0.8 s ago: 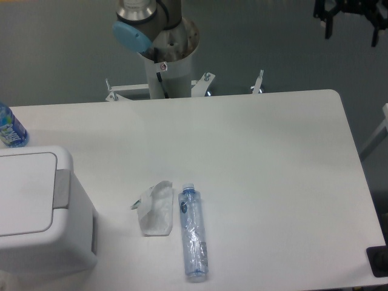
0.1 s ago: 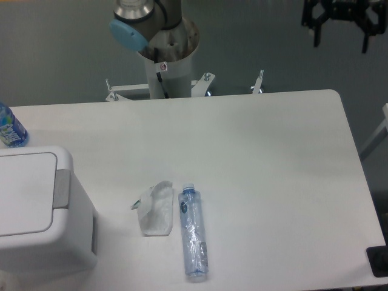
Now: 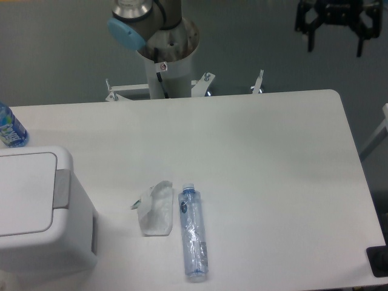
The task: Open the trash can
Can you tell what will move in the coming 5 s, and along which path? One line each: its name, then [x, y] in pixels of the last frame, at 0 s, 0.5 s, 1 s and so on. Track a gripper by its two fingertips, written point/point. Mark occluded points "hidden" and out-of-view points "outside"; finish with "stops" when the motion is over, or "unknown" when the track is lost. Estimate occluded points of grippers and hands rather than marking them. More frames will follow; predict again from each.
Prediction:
gripper: [359, 53]/[313, 51] [310, 93]/[264, 98] [248, 135]/[202, 144] [187, 168]/[140, 179] [144, 178]/[94, 186] [127, 182]/[77, 192] [119, 187]/[70, 196] [120, 188]/[71, 198] [116, 187]/[67, 196] [120, 185]/[66, 194] [223, 156]/[174, 177]

